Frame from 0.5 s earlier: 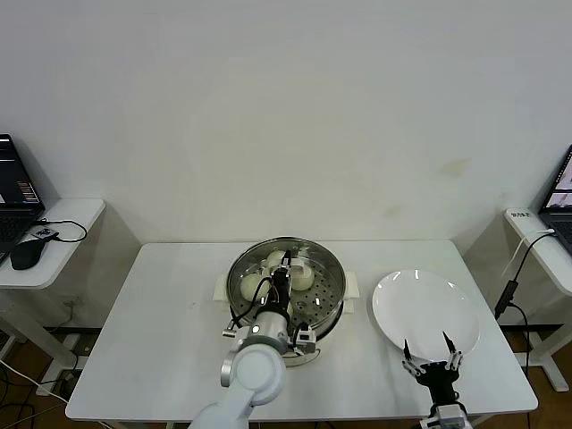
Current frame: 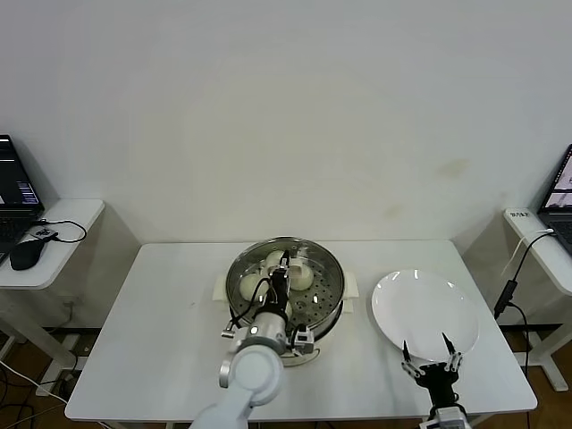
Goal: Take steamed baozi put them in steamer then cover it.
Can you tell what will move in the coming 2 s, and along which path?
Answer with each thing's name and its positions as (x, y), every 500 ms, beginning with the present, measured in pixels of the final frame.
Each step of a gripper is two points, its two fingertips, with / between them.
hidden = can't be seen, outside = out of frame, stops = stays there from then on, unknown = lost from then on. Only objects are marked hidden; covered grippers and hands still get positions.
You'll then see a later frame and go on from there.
robot's left gripper: (288, 251)/(288, 253) (281, 248)/(283, 262) (249, 264)/(265, 291) (181, 302)/(223, 317) (158, 336)/(199, 340)
robot's right gripper: (444, 335)/(407, 341) (443, 336)/(406, 342) (443, 338)/(406, 345) (435, 345)/(398, 355) (431, 349)/(393, 358)

